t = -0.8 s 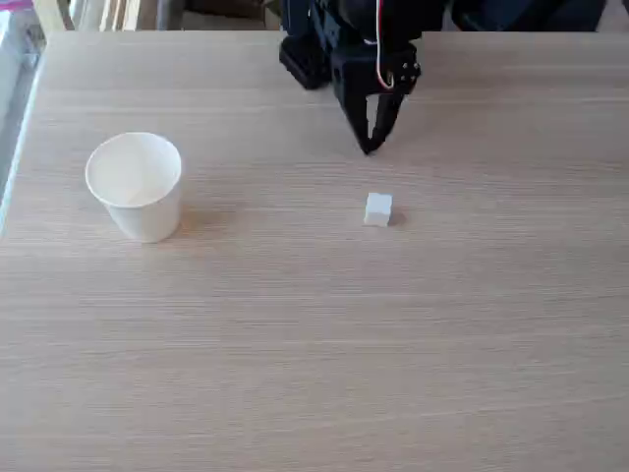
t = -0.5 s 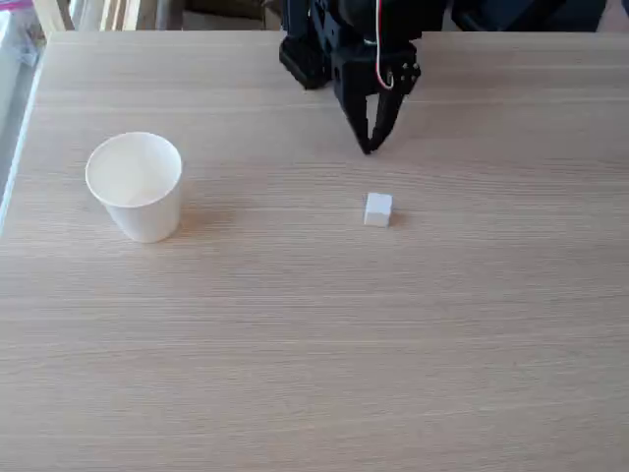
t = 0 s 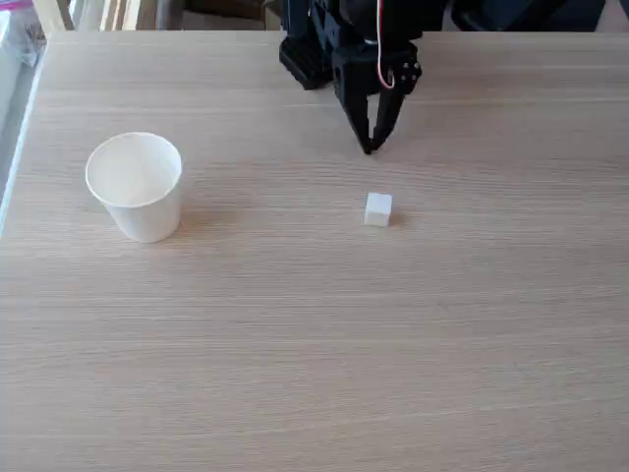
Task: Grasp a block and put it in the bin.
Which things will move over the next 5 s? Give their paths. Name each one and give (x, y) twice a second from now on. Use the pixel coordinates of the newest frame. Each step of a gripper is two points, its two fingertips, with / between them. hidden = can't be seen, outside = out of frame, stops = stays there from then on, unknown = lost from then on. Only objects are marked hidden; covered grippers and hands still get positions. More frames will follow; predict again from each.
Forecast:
gripper: (369, 152)/(369, 152) (362, 150)/(362, 150) (379, 141)/(379, 141) (384, 144)/(387, 144) (377, 173)/(408, 177) (370, 181)/(413, 184) (363, 195)/(407, 198) (357, 208)/(401, 213) stops

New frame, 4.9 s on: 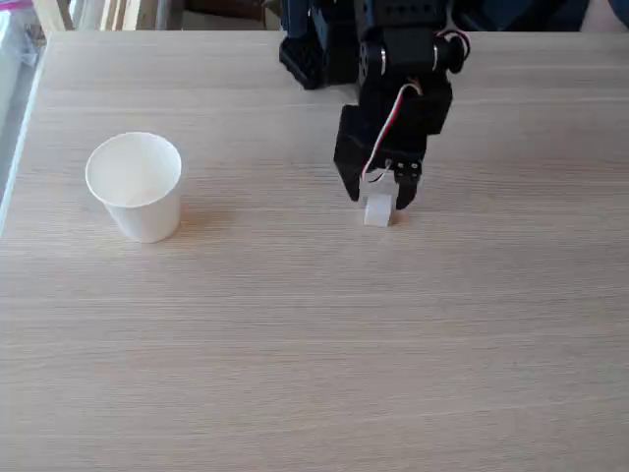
small white cube: (378, 209) (372, 212) (365, 214) (238, 159) (126, 119) (121, 148) (150, 191) (157, 202) stops
gripper: (359, 203)/(400, 209) (361, 203)/(380, 205) (354, 210)/(372, 212) (257, 157)/(278, 162) (123, 112)/(140, 124) (116, 148)/(134, 158) (124, 156)/(163, 178) (153, 158)/(161, 162) (332, 163)/(332, 163) (359, 153)/(359, 153) (351, 154)/(351, 154)

